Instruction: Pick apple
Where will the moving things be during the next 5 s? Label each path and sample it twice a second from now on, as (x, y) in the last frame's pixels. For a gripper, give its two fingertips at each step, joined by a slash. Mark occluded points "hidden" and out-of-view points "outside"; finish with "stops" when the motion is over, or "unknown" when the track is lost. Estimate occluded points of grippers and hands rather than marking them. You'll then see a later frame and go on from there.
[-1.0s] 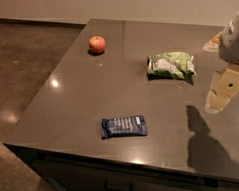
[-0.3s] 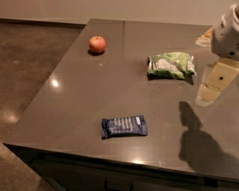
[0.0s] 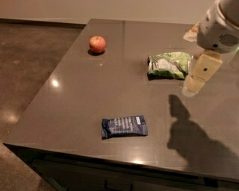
robot gripper: (187, 94)/(185, 38) (163, 81)/(166, 33) (146, 73)/(155, 31) (132, 69)/(147, 29) (117, 64)/(140, 28) (110, 61)/(136, 28) (103, 58)/(131, 28) (101, 58)/(129, 29) (94, 60)/(121, 30) (87, 60)/(114, 32) (82, 57)/(109, 32)

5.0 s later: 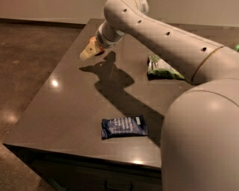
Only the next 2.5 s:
red apple: (97, 44) (97, 44) (97, 44) (95, 45) (93, 44) (91, 43)
robot gripper: (82, 57)/(109, 32) (80, 56)/(108, 33) (78, 54)/(106, 34) (84, 50)/(101, 38) (84, 48)/(97, 38) (82, 46)/(96, 37)

